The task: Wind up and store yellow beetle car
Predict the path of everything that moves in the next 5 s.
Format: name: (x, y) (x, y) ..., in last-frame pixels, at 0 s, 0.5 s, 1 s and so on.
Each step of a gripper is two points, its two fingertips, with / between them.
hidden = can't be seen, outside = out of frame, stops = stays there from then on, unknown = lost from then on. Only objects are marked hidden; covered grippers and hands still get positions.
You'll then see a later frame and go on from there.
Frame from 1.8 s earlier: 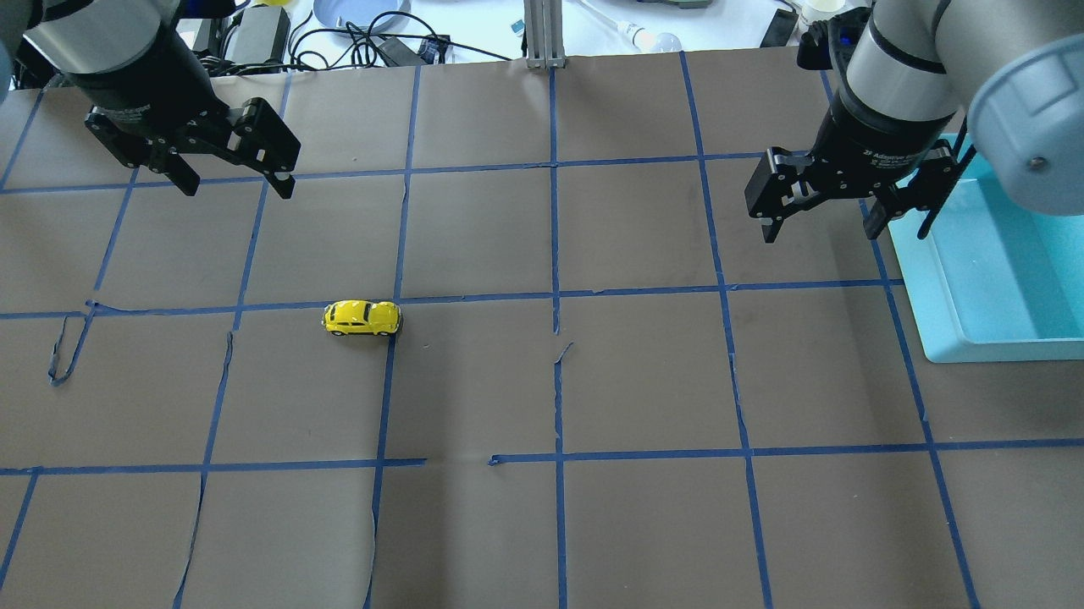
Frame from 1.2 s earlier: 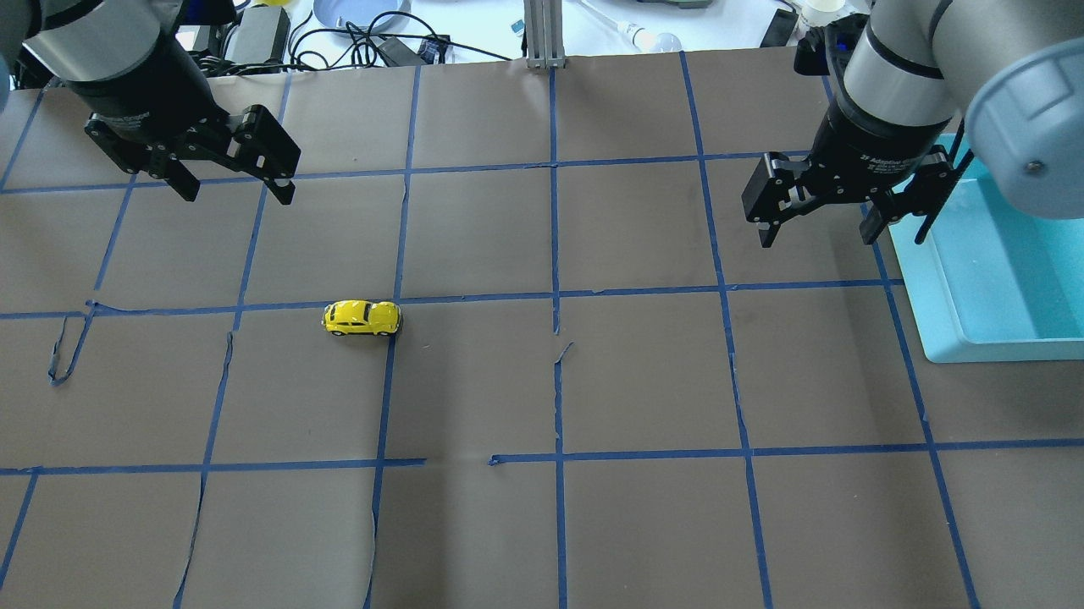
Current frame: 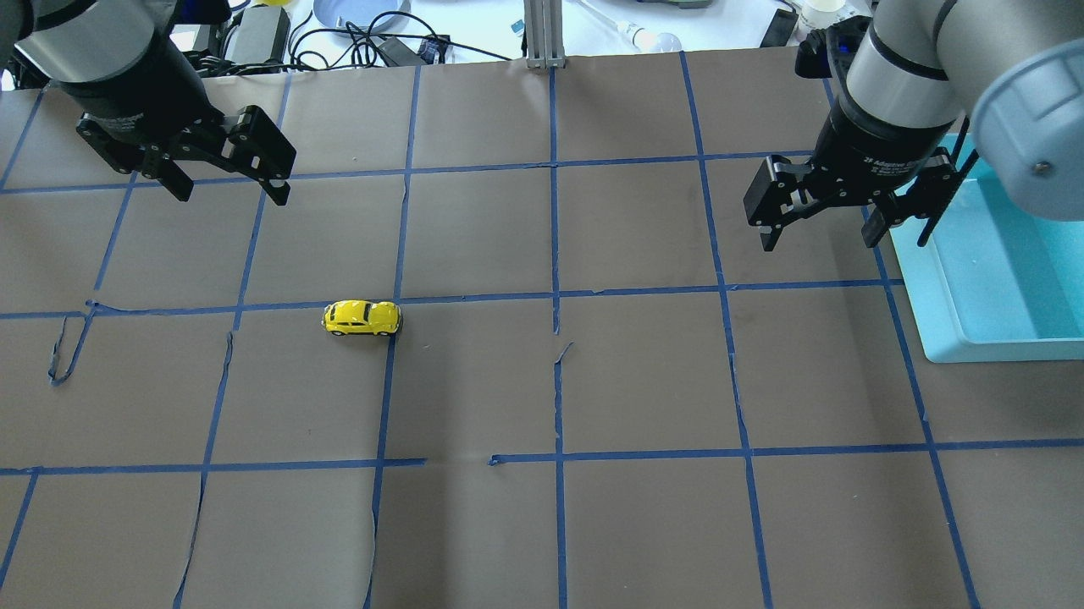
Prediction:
robot's left gripper: (194, 194)/(283, 197) (196, 189)/(284, 192) (196, 186)/(284, 189) (199, 188)/(286, 191) (239, 217)/(307, 236) (298, 252)/(332, 296) (340, 281)/(344, 333) (357, 274)/(350, 327) (363, 275)/(354, 326) (365, 279)/(355, 329) (366, 287)/(357, 332)

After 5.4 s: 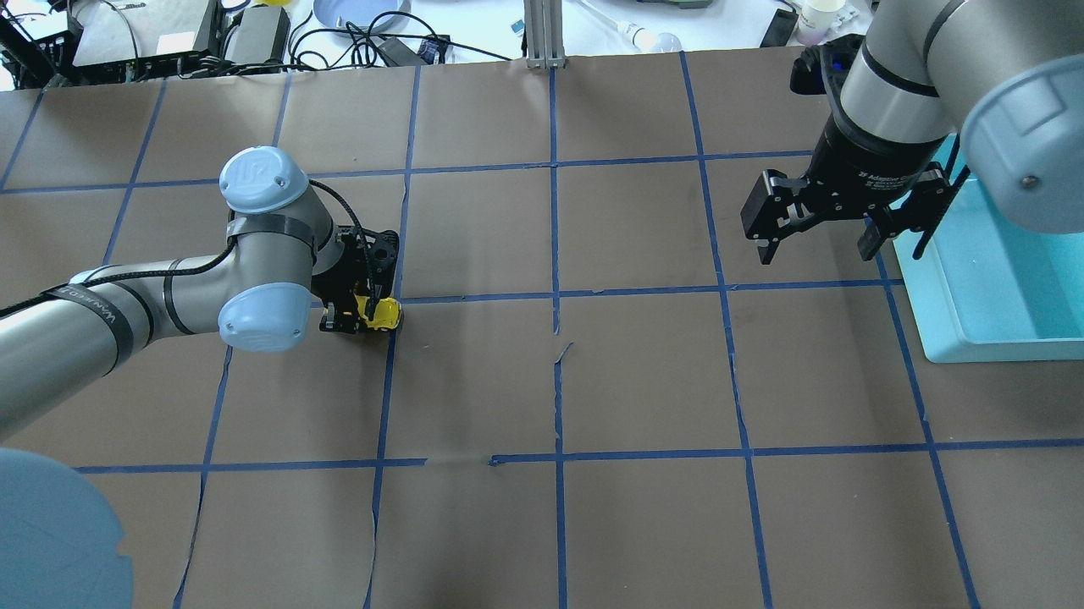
yellow beetle toy car: (362, 315) (342, 314) (321, 313) (302, 314) (290, 316) (277, 319) (346, 313) (440, 304) (573, 290) (732, 271) (852, 257)
robot's left gripper: (367, 298)/(361, 326) (361, 300)/(356, 325) (327, 302)/(324, 327) (302, 303)/(299, 328) (291, 307)/(287, 332) (279, 310)/(276, 335) (275, 308)/(271, 338) (269, 291)/(264, 340) (281, 272)/(280, 322) (314, 210)/(331, 260) (307, 170)/(358, 211)
robot's right gripper: (768, 257)/(860, 253) (768, 256)/(860, 253) (768, 256)/(860, 253) (767, 257)/(860, 253) (767, 257)/(859, 253) (767, 257)/(859, 253) (767, 257)/(860, 253) (767, 256)/(860, 253) (767, 256)/(860, 252) (765, 251)/(857, 247) (766, 235)/(847, 215)

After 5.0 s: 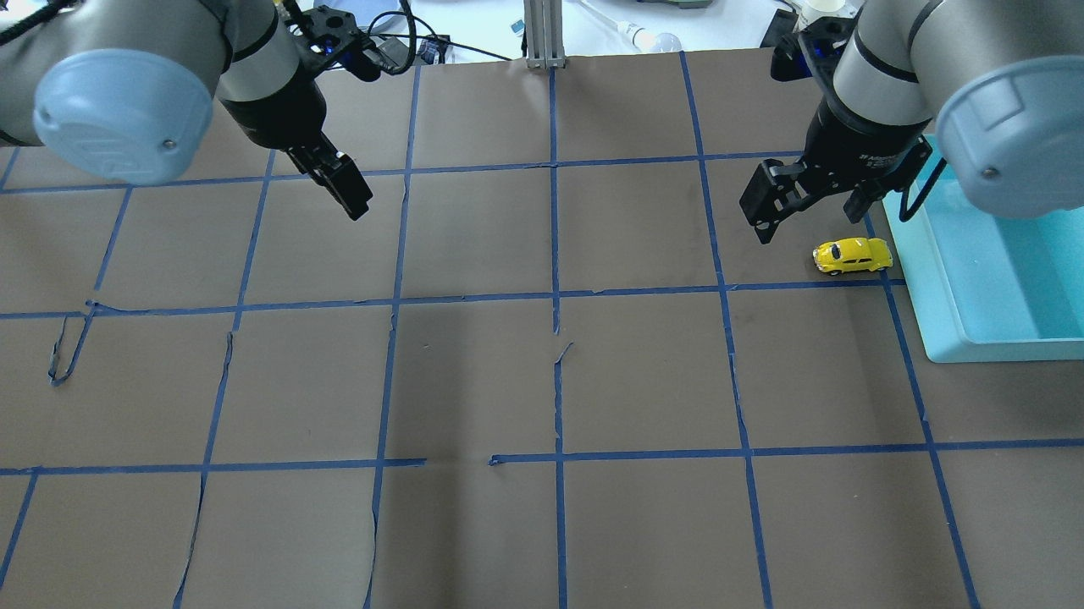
yellow beetle toy car: (852, 257) (852, 257) (852, 257) (852, 257) (852, 257) (853, 253) (854, 246) (856, 233) (864, 164) (933, 156) (1047, 203)
robot's left gripper: (310, 171)/(358, 213) (271, 169)/(348, 189) (244, 184)/(328, 190) (221, 193)/(308, 199) (212, 190)/(300, 196) stops
robot's right gripper: (765, 236)/(848, 218) (800, 224)/(848, 176) (831, 227)/(845, 172) (851, 237)/(852, 186) (856, 247)/(854, 198) (853, 271)/(850, 224) (862, 275)/(853, 239) (862, 247)/(856, 223) (870, 177)/(862, 151) (1015, 162)/(1005, 135) (1067, 211)/(1055, 185)

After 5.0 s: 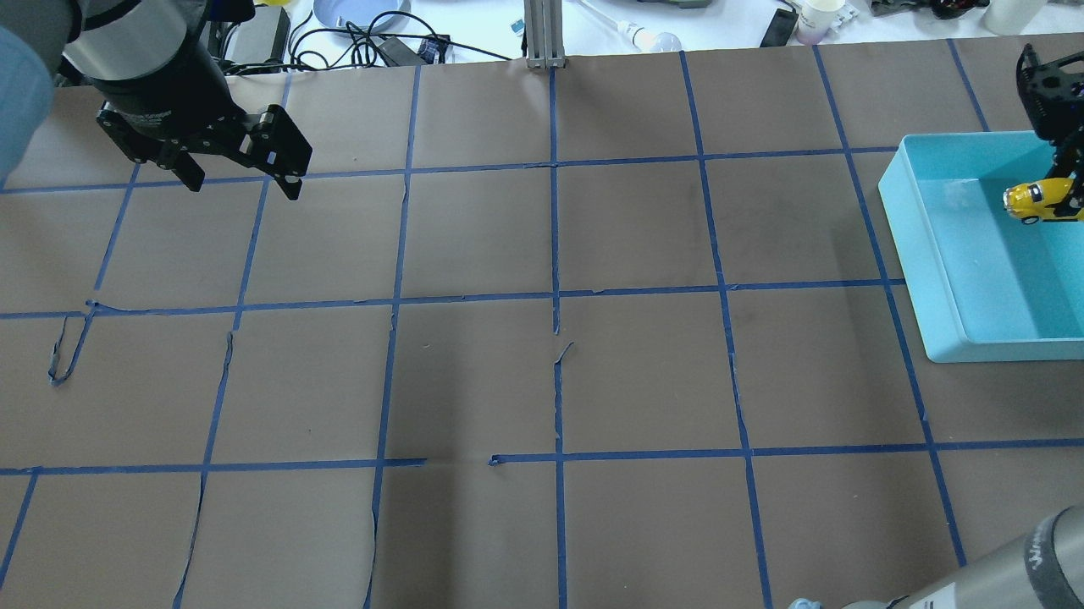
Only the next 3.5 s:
yellow beetle toy car: (1048, 201) (1022, 230) (996, 248) (974, 259) stops
robot's left gripper: (205, 186)/(294, 193) (205, 187)/(294, 194) (205, 187)/(294, 194) (205, 186)/(294, 193) (204, 186)/(293, 192) (196, 183)/(286, 189) (174, 195)/(265, 199) (174, 197)/(265, 202)
robot's right gripper: (1069, 208)/(1058, 182) (1036, 236)/(1027, 212) (1009, 251)/(1000, 228) (1026, 234)/(1013, 183) (1030, 213)/(1066, 171) (976, 177)/(1054, 168) (854, 166)/(944, 173) (767, 179)/(861, 188)

